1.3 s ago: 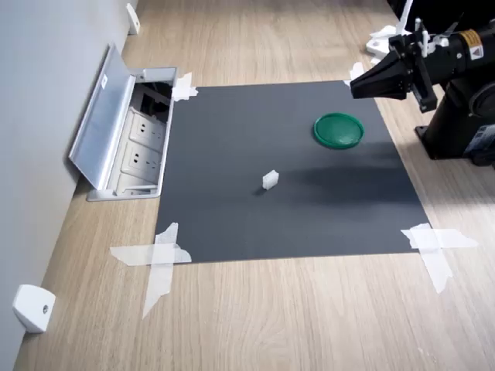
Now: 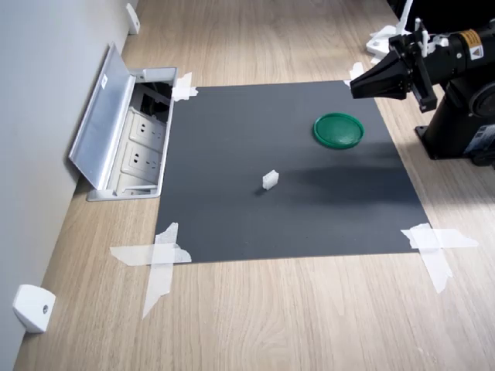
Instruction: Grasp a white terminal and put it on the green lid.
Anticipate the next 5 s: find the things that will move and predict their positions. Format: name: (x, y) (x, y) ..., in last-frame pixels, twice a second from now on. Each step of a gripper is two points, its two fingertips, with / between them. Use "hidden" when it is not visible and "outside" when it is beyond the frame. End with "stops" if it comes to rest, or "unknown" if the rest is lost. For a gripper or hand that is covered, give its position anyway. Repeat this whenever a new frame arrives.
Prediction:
white terminal block: (270, 180) (270, 180) (270, 180) (270, 180) (270, 180) (270, 180) (270, 180) (270, 180) (270, 180) (271, 178) (286, 158)
black robot gripper: (351, 85)/(353, 95) (351, 83)/(354, 93) (352, 75)/(357, 85) (341, 77)/(349, 84) (307, 99)/(316, 105) (284, 131)/(311, 150) (268, 152)/(298, 174) (253, 169)/(280, 192) (261, 176)/(279, 191) (268, 178)/(278, 187) (282, 156)/(292, 165)

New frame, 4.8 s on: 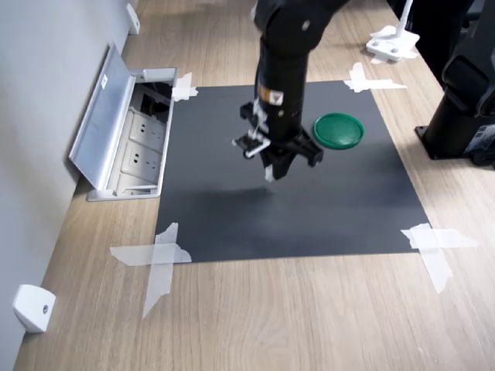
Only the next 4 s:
white terminal block: (272, 172) (317, 135) (348, 112) (339, 115) (338, 120) stops
black robot gripper: (268, 170)/(278, 179) (314, 133)/(323, 142) (345, 111)/(353, 119) (336, 113)/(345, 123) (333, 113)/(348, 128) (331, 104)/(347, 121) (336, 64)/(342, 74) (356, 60)/(359, 72) (354, 74)/(357, 85)

